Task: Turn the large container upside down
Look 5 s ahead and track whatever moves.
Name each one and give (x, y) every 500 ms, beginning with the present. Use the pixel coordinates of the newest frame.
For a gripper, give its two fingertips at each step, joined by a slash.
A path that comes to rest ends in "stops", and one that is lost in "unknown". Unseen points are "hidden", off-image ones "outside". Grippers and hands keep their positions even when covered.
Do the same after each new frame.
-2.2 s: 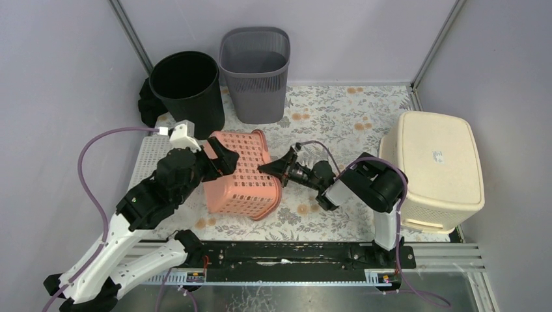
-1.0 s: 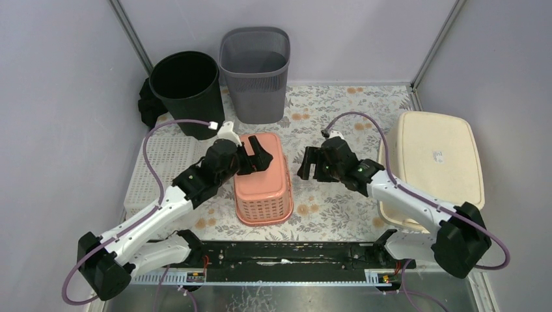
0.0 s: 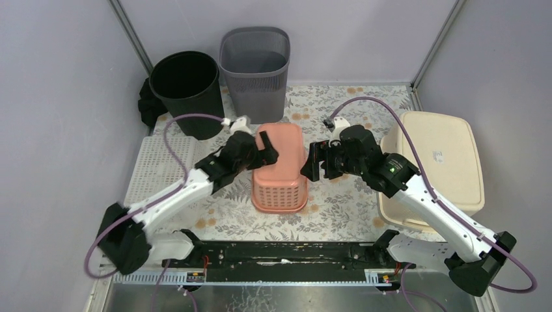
pink perforated basket: (279, 168) (335, 137) (343, 127) (353, 108) (357, 98) (358, 98) (366, 99) (368, 101) (369, 101) (375, 96) (379, 93)
robot's left gripper: (255, 159)/(277, 154) (312, 112)/(332, 111) (248, 90)/(270, 83) (234, 98)/(256, 91) (234, 102)/(257, 96) (235, 103)/(257, 96) (239, 106)/(261, 100) (241, 107)/(262, 101) (240, 97)/(263, 91) (242, 68)/(266, 63) (244, 57)/(267, 54)
robot's right gripper: (301, 171)/(320, 165) (316, 170)/(337, 165) (313, 165)/(330, 160) (314, 109)/(329, 109) (315, 69)/(329, 71) (356, 65)/(370, 71) (394, 93)/(410, 103) (386, 98)/(400, 106) (337, 81)/(354, 82) (334, 106)/(349, 108) (337, 99)/(352, 104)

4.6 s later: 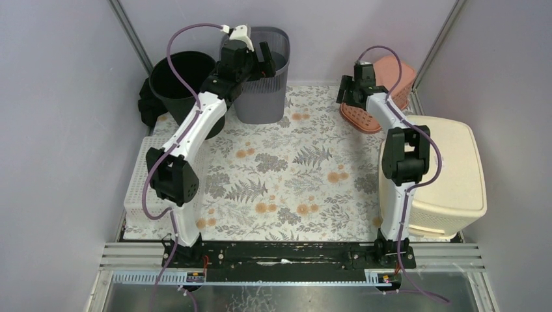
gray slotted bin: (255, 75) (255, 75) (254, 76) (254, 77) (264, 89) (281, 117) (303, 139) (306, 141) (293, 147) (283, 145) (282, 143)
robot's left gripper: (245, 66)/(268, 62) (245, 58)/(267, 54) (245, 80)/(267, 77) (246, 85)/(268, 83) (245, 92)/(267, 90) (221, 70)/(245, 69) (235, 120)/(258, 118) (252, 144)/(274, 145) (251, 173)/(272, 173) (249, 188)/(270, 187) (245, 184)/(266, 181)
robot's right gripper: (339, 101)/(354, 103) (329, 92)/(343, 96) (290, 80)/(305, 81) (278, 65)/(295, 67) (284, 77)/(292, 77) (317, 110)/(317, 110) (341, 133)/(341, 133) (340, 142)/(340, 142) (324, 158)/(336, 157) (319, 172)/(335, 170) (309, 173)/(322, 168)

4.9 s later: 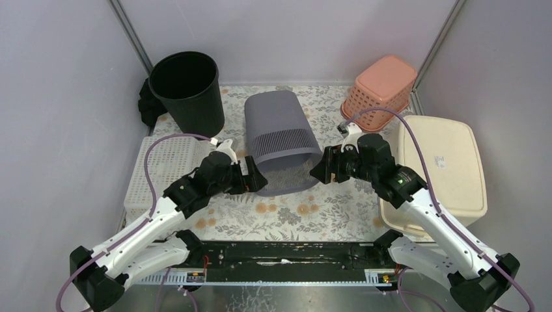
gray slotted bin: (282, 143) (283, 142) (295, 135) (296, 135) (297, 134) (298, 133) (293, 130) (277, 108) (264, 87) (276, 98) (289, 112)
robot's left gripper: (246, 183)/(267, 181) (247, 179)/(264, 176) (284, 171)/(298, 173) (285, 161)/(295, 176) (265, 158)/(279, 171) (259, 160)/(273, 173) (257, 161)/(271, 174) (249, 153)/(265, 165) (240, 148)/(256, 161) (246, 155)/(263, 166) (252, 153)/(270, 163)
robot's right gripper: (311, 172)/(324, 168) (303, 169)/(313, 166) (311, 166)/(322, 164) (310, 171)/(322, 167) (295, 188)/(306, 181) (287, 184)/(300, 178) (278, 171)/(281, 170) (267, 131)/(268, 131) (265, 91)/(265, 92) (281, 122)/(281, 122) (295, 147)/(297, 147)

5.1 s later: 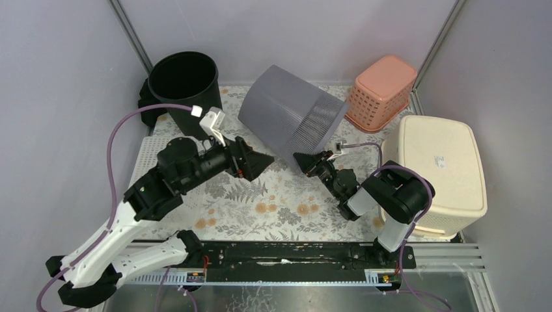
gray slotted bin: (292, 116) (288, 126) (250, 160) (238, 161) (216, 156) (210, 155) (219, 152) (235, 148) (253, 147) (263, 149) (266, 151)
robot's left gripper: (253, 148)/(274, 156) (217, 127)/(242, 122) (204, 108)/(228, 105) (198, 113)/(222, 111) (188, 114)/(212, 113) (191, 117)/(217, 116) (193, 117)/(219, 116) (203, 126)/(229, 124) (213, 137)/(238, 136) (240, 124)/(261, 125) (264, 103)/(282, 105)
robot's right gripper: (296, 153)/(298, 153) (292, 162)/(293, 161) (273, 157)/(273, 157) (265, 139)/(265, 139) (245, 131)/(245, 132) (244, 136)/(242, 139) (265, 144)/(263, 150) (284, 152)/(284, 160) (293, 157)/(298, 164) (302, 146)/(320, 151) (307, 159)/(324, 157)

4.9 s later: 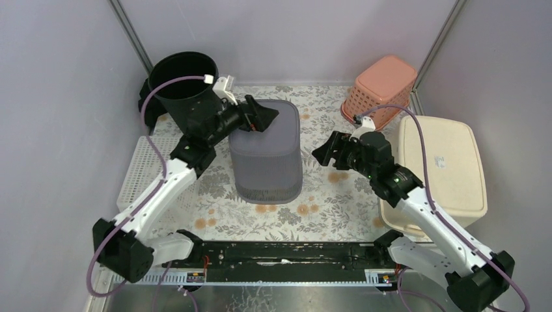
gray slotted bin: (266, 151) (266, 151) (266, 151) (285, 112) (292, 99) (298, 91) (303, 83) (306, 79) stops
black round bin: (188, 93) (188, 93) (188, 93) (188, 93) (187, 94) (184, 98) (182, 101) (183, 104) (229, 99) (280, 144) (298, 164)
white perforated basket: (160, 182) (160, 182) (160, 182) (160, 182) (159, 183) (158, 186) (157, 188) (155, 192) stops
robot's left gripper: (258, 108)/(277, 110) (251, 103)/(270, 105) (208, 108)/(233, 107) (211, 120)/(236, 118) (208, 101)/(234, 95) (197, 82)/(223, 79) (201, 87)/(219, 87) (212, 88)/(212, 88) (234, 70)/(235, 70) (278, 123)/(279, 123) (277, 136)/(283, 133)
robot's right gripper: (313, 152)/(331, 154) (280, 221)/(294, 203) (227, 213)/(239, 193) (266, 172)/(280, 160) (274, 156)/(292, 149) (302, 126)/(321, 126) (307, 139)/(325, 139) (310, 137)/(328, 137) (322, 135)/(340, 134) (339, 146)/(360, 146) (336, 158)/(357, 159)

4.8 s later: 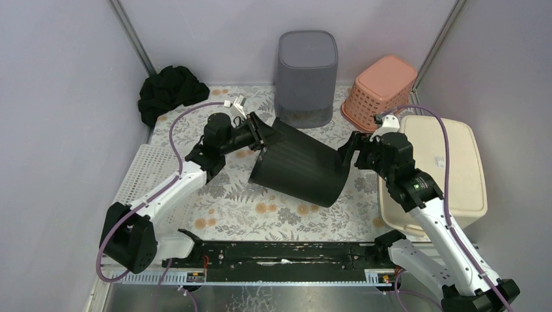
black round bin: (300, 163) (295, 165) (289, 166) (284, 167) (290, 164) (300, 163) (305, 158) (303, 161) (295, 165) (298, 164) (309, 159)
robot's left gripper: (282, 135)/(285, 133) (266, 140)/(276, 137) (258, 145)/(270, 143) (252, 149)/(266, 148) (253, 147)/(274, 145) (267, 146)/(287, 143) (270, 145)/(287, 139) (246, 159)/(265, 153) (233, 159)/(254, 152) (226, 140)/(249, 134) (225, 138)/(246, 133)
robot's right gripper: (339, 149)/(360, 150) (333, 164)/(353, 166) (323, 168)/(335, 170) (326, 166)/(328, 167) (329, 157)/(330, 157) (340, 150)/(341, 150) (337, 131)/(338, 132) (310, 122)/(317, 123) (311, 128)/(322, 129) (329, 161)/(345, 160) (326, 182)/(342, 182)

